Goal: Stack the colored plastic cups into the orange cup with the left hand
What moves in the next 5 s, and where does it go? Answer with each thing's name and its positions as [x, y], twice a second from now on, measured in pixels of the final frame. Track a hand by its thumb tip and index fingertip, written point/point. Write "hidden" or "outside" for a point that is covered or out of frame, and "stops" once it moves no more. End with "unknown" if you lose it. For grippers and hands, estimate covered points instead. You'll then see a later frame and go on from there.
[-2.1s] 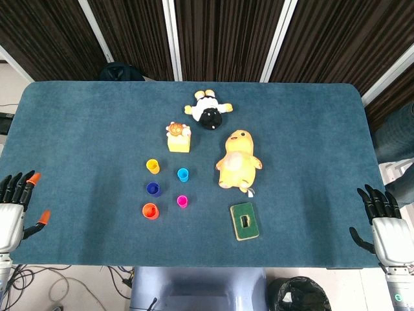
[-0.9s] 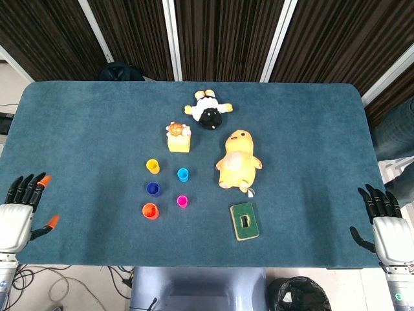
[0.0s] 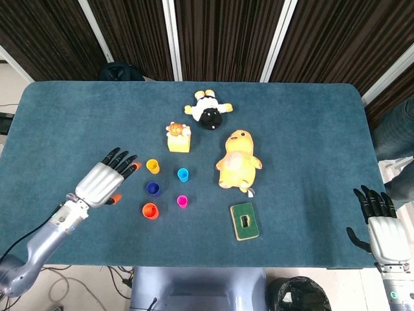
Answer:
dark blue cup: [153, 189] [153, 189] [153, 189] [153, 189] [155, 189] [158, 191] [145, 201] [144, 206] [149, 210] stops
left robot hand: [120, 196]/[140, 164] [136, 195]/[154, 170] [144, 197]/[162, 176] [150, 196]/[165, 180] [150, 196]/[165, 181] [151, 198]/[166, 182] [137, 208]/[153, 192] [136, 214]/[153, 197] [141, 217]/[160, 199] [142, 211]/[162, 189] [142, 192]/[159, 169]

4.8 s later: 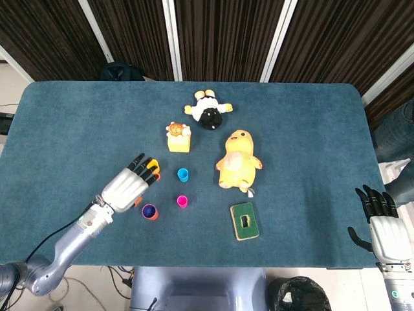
yellow cup: [153, 167] [153, 167] [153, 167] [153, 167] [155, 167] [148, 180] [142, 199] [144, 210] [149, 211] stops
left robot hand: [140, 199]/[158, 176] [144, 182]/[159, 158] [148, 173]/[159, 151] [149, 174]/[159, 157] [151, 173]/[161, 157] [143, 186]/[156, 170] [135, 205]/[150, 190] [137, 216]/[153, 201] [142, 217]/[158, 201] [143, 214]/[164, 191] [165, 193]/[183, 170]

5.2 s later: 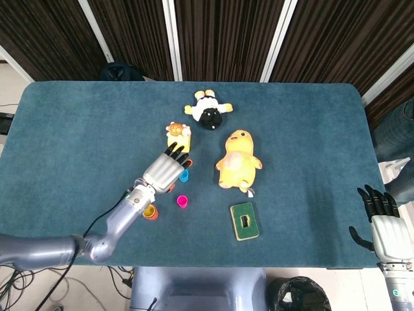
light blue cup: [183, 175] [183, 175] [182, 176] [188, 177] [158, 186] [144, 205] [149, 211] [149, 211] [149, 211] hidden hidden
left robot hand: [173, 185]/[191, 162] [177, 184]/[193, 164] [177, 182]/[191, 168] [182, 183]/[195, 170] [151, 192]/[166, 179] [136, 213]/[153, 198] [142, 218]/[158, 204] [147, 215]/[166, 196] [161, 210]/[182, 188] [178, 208]/[197, 188] [178, 209]/[193, 195]

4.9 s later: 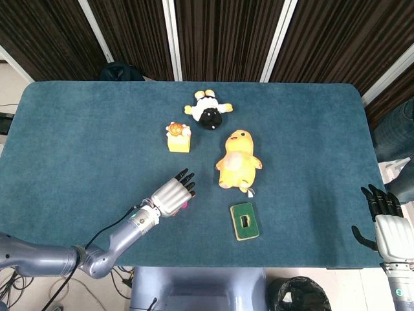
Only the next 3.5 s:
pink cup: [182, 202] [182, 200] [159, 201] [145, 206] [146, 210] stops
left robot hand: [178, 210]/[193, 196] [177, 207]/[192, 194] [152, 208]/[169, 194] [138, 214]/[154, 199] [139, 217]/[155, 202] [143, 217]/[160, 202] [142, 216]/[161, 197] [138, 207]/[157, 183]

